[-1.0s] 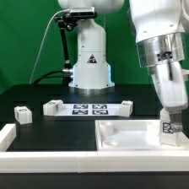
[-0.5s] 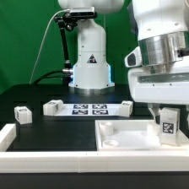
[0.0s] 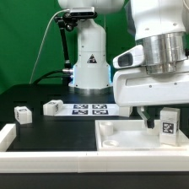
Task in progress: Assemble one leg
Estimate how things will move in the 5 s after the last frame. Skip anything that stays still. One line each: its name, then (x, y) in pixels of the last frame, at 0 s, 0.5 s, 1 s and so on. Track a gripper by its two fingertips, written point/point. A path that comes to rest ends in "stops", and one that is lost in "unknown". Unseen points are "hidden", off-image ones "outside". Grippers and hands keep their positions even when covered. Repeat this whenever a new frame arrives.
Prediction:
gripper: (154, 128)/(187, 127) (161, 127)/(177, 127) (162, 127)/(174, 127) (167, 126)/(169, 129) (176, 126)/(169, 129) (178, 124)/(167, 132) (167, 124)/(177, 131) (158, 126)/(187, 128) (155, 128)/(181, 128) (160, 127)/(175, 128) (160, 127)/(170, 129)

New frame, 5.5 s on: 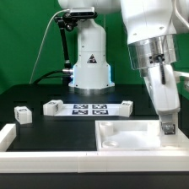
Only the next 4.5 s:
white table leg with tags: (169, 128) (170, 128) (170, 128) (170, 128) (170, 128) (169, 128) (169, 128) (168, 128) (166, 128) (162, 128)
white square tabletop: (141, 137) (141, 137) (141, 137) (141, 137) (141, 137) (141, 137) (141, 137) (141, 137) (138, 137) (132, 135)
gripper: (167, 126)/(168, 130) (175, 127)/(168, 131) (175, 124)/(167, 133) (165, 123)/(181, 131) (157, 125)/(187, 128) (161, 127)/(180, 127) (162, 127)/(176, 128) (164, 126)/(173, 129) (170, 127)/(169, 131) (165, 126)/(159, 131)

